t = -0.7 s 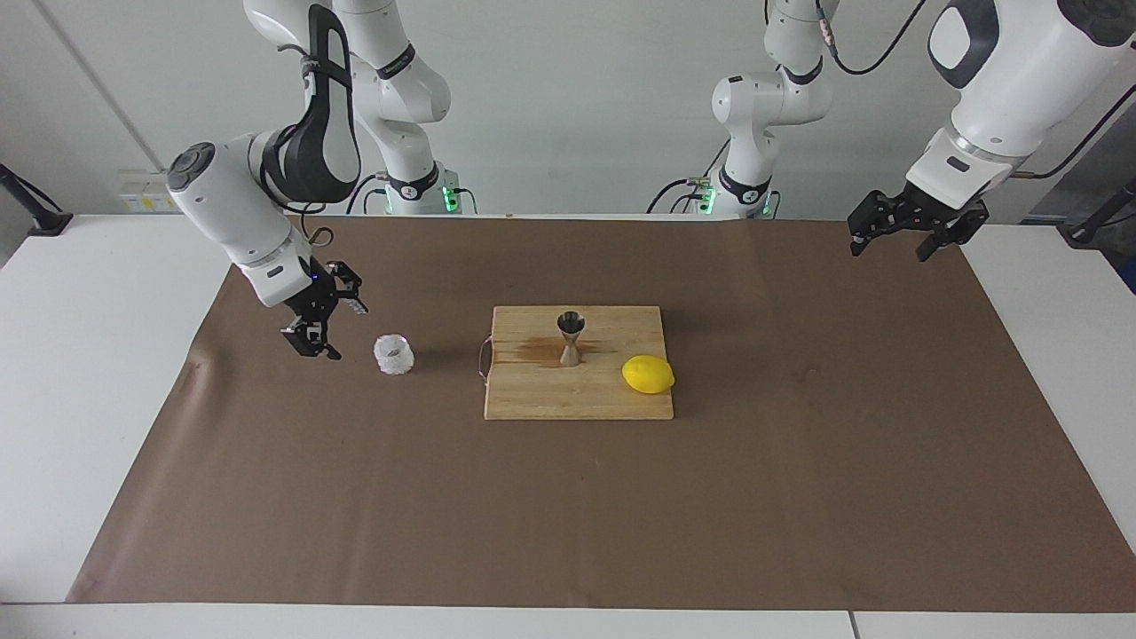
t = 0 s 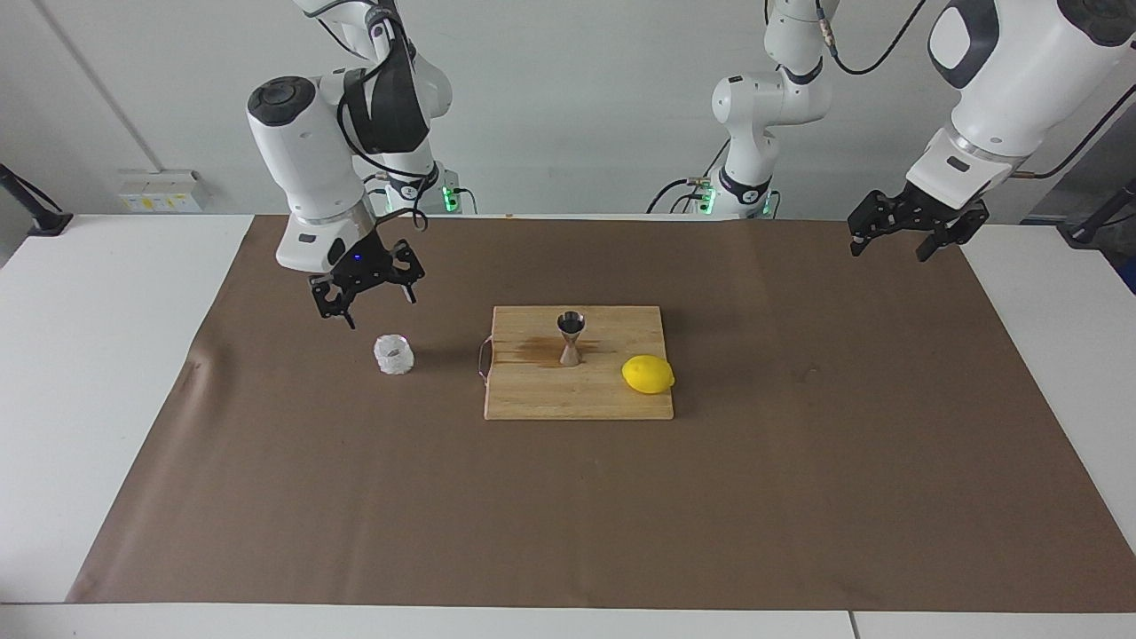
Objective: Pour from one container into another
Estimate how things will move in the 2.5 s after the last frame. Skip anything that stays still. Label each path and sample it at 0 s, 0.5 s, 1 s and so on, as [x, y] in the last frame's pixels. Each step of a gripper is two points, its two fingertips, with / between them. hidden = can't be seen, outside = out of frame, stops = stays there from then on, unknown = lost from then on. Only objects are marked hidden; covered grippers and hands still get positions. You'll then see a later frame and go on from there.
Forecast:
robot's right gripper: [356, 324]/[411, 301] [325, 263]/[387, 263] [311, 236]/[374, 241] [309, 235]/[372, 241] [303, 235]/[366, 241] [278, 234]/[338, 243]

